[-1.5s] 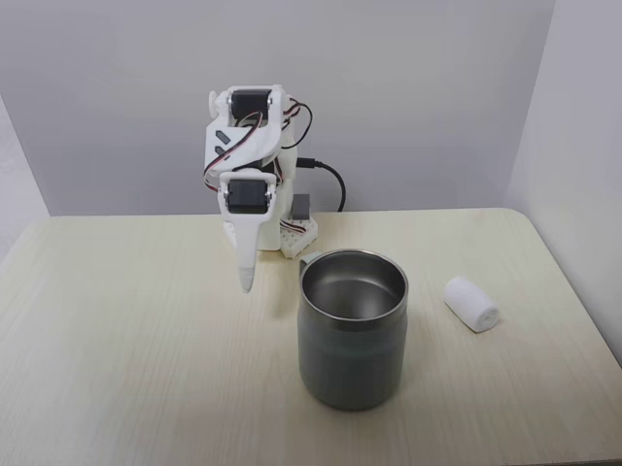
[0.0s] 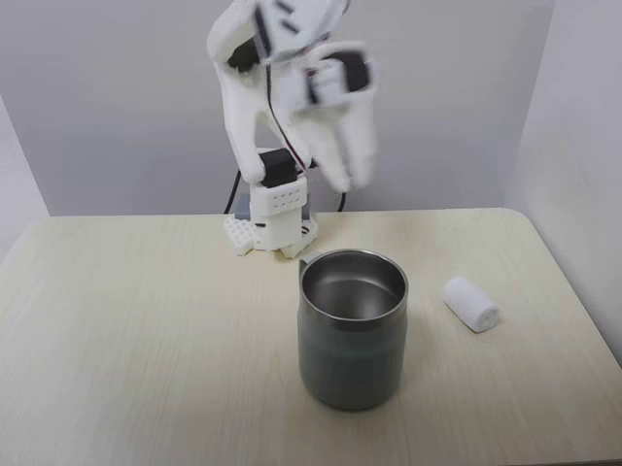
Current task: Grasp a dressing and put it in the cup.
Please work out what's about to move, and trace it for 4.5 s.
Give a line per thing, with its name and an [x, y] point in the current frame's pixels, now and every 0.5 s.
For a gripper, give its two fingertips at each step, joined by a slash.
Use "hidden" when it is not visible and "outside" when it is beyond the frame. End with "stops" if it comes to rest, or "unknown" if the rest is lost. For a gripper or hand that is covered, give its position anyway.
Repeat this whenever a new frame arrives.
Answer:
white rolled gauze dressing: [471, 304] [471, 304] [471, 304] [473, 307] [490, 260] [421, 160] [321, 195] [335, 261] hidden hidden
white robot gripper: [343, 189]/[363, 185] [414, 223]/[457, 211] [449, 294]/[490, 280] [455, 314]/[484, 300] [473, 269]/[505, 257] [405, 165]/[442, 168] [316, 195]/[344, 209] [331, 264]/[361, 274] [336, 275]/[377, 283] [340, 275]/[384, 282]

